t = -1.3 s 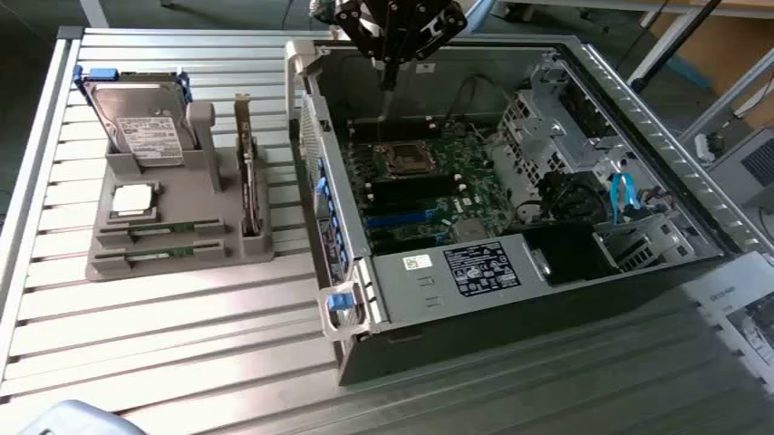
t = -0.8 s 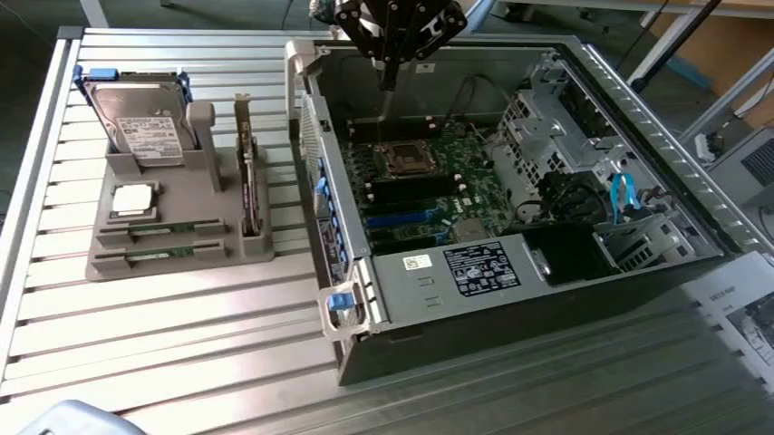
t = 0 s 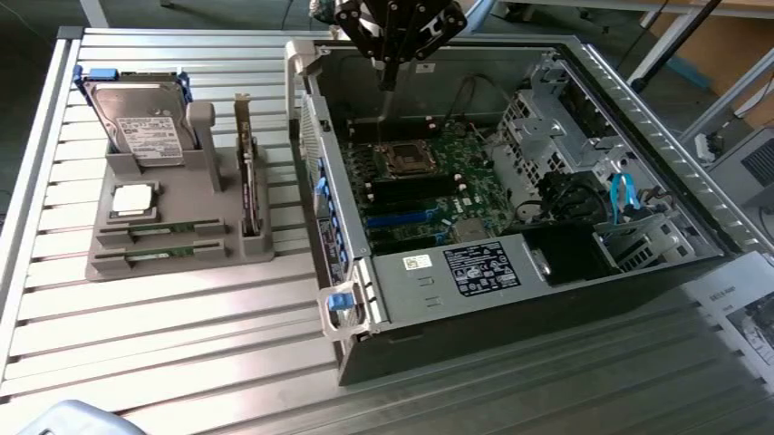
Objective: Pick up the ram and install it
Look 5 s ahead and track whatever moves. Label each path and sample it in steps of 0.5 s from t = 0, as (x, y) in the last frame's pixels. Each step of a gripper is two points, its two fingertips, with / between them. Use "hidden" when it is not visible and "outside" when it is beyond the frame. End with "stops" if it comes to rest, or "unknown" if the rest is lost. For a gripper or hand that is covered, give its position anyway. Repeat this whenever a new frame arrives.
gripper: (386, 85)/(386, 85) (380, 86)/(380, 86) (372, 86)/(372, 86) (361, 86)/(361, 86) (350, 87)/(350, 87) (339, 88)/(339, 88) (326, 88)/(326, 88) (311, 89)/(311, 89) (295, 90)/(295, 90) (279, 91)/(279, 91) (265, 91)/(265, 91)

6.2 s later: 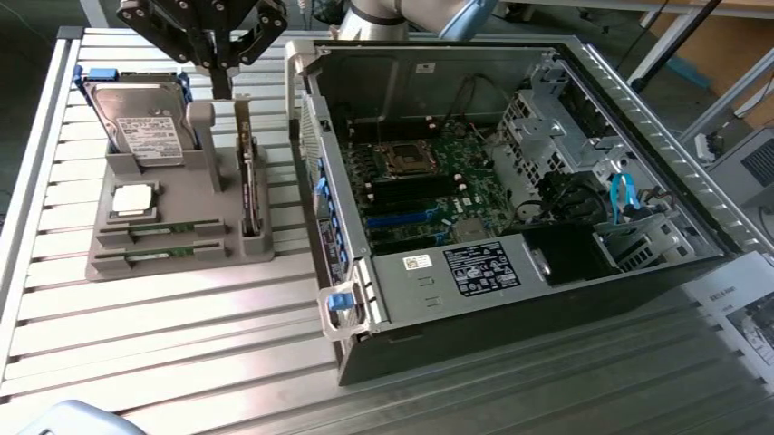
gripper: (230, 93)/(230, 93) (215, 94)/(215, 94) (201, 95)/(200, 95) (188, 96)/(188, 96) (176, 96)/(176, 96) (164, 97)/(164, 97) (152, 97)/(152, 97) (143, 98)/(143, 98) (143, 98)/(143, 98) (139, 98)/(139, 98) (134, 98)/(134, 98)

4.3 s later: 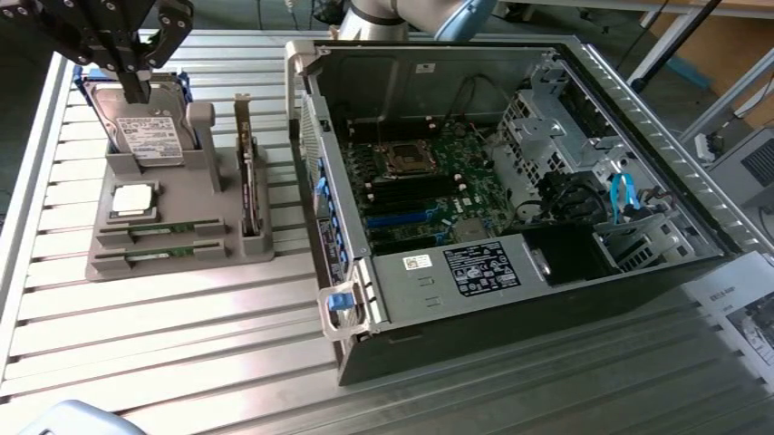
gripper: (142, 98)/(142, 98) (135, 98)/(134, 98) (134, 98)/(134, 98) (134, 99)/(134, 99) (134, 100)/(133, 100) (134, 102)/(133, 102) (133, 103)/(133, 103) (133, 105)/(133, 105) stops

